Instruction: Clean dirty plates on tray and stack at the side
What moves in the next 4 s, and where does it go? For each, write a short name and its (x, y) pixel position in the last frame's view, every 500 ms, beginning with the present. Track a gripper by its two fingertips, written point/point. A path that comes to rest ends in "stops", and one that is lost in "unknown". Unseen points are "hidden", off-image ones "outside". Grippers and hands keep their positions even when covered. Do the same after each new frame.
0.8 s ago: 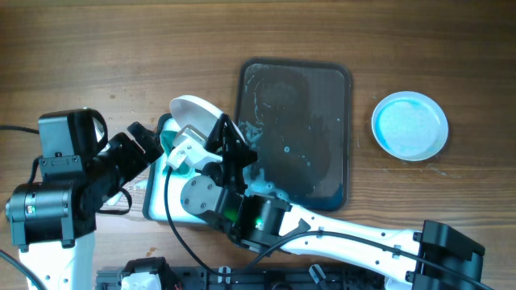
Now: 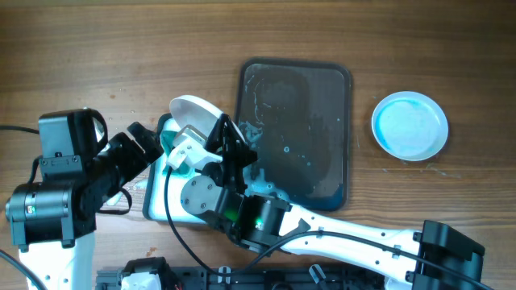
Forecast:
white plate: (207, 129) (239, 120) (315, 107) (414, 107) (410, 124) stops
robot's left gripper: (121, 167)/(156, 137) (121, 167)/(156, 137) (121, 167)/(156, 137) (121, 167)/(156, 137) (121, 167)/(156, 137) (121, 167)/(156, 137) (121, 167)/(156, 137) (120, 167)/(156, 137) (134, 145)/(173, 143)
robot's right gripper: (224, 116)/(224, 116) (221, 129)/(221, 129) (367, 98)/(368, 98) (433, 131)/(448, 145) (326, 129)/(354, 129) (361, 148)/(401, 142) (360, 150)/(399, 147) stops

